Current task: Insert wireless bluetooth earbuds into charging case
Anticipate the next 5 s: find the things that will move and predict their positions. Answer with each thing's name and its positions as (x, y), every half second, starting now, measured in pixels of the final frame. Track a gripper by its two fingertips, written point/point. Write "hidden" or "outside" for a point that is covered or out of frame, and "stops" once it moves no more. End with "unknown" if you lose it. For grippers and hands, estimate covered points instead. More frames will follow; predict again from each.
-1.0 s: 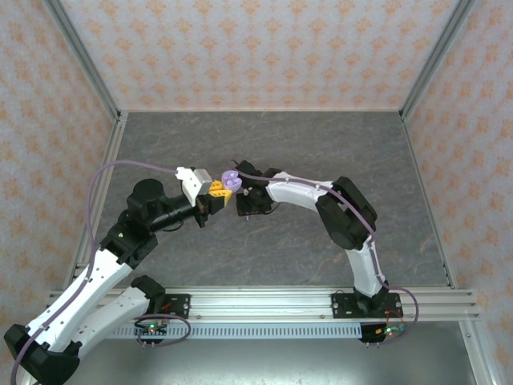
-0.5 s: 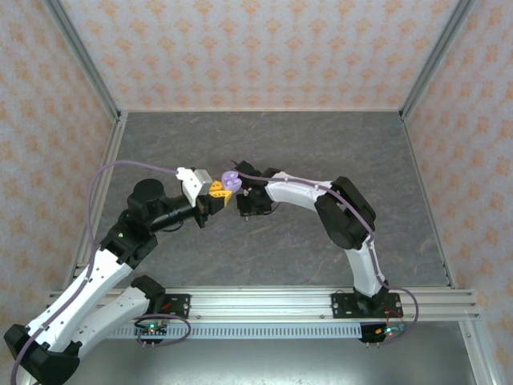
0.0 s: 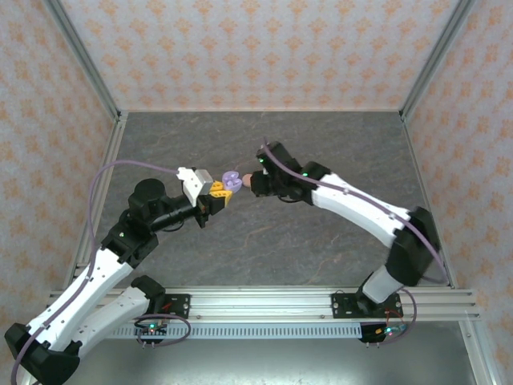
purple round charging case: (231, 181) (242, 176) (244, 176) (244, 176) (244, 177) (248, 180) (252, 188) (253, 188) (252, 188) (248, 198) (244, 213)
robot's left gripper: (228, 188)/(229, 191) (238, 182)/(240, 185) (240, 181)/(242, 184) (240, 181)/(242, 183) (240, 181)/(242, 183) (245, 185)/(246, 188) (251, 189)/(252, 192) (251, 190)/(252, 192) (250, 188)/(251, 191) (246, 201)/(248, 202) (244, 214)/(246, 214)
robot's right gripper: (254, 186)/(258, 184) (256, 167)/(261, 165) (246, 169)/(251, 167) (245, 172)/(249, 170) (243, 173)/(253, 168) (266, 165)/(286, 153) (247, 184)/(256, 174) (249, 185)/(254, 176) (263, 182)/(273, 170) (293, 167)/(322, 158) (298, 165)/(328, 158)

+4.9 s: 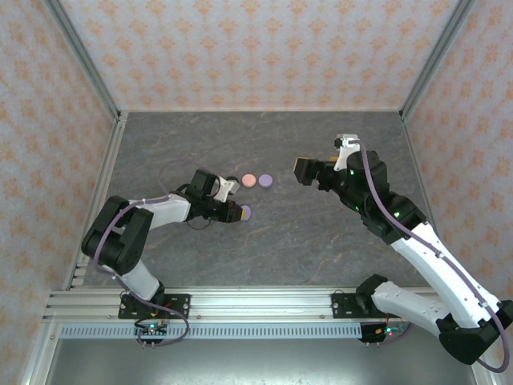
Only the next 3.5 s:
robot's left gripper: (243, 214)/(245, 214) (242, 214)/(249, 216) (232, 200)/(245, 204) (172, 171)/(199, 174) (148, 185)/(177, 183) (155, 182)/(183, 181) (159, 179)/(187, 179) (159, 176)/(187, 175)
robot's right gripper: (298, 165)/(328, 158) (299, 165)/(330, 159) (305, 166)/(337, 159) (342, 183)/(374, 183) (349, 190)/(379, 193) (345, 177)/(373, 179) stops

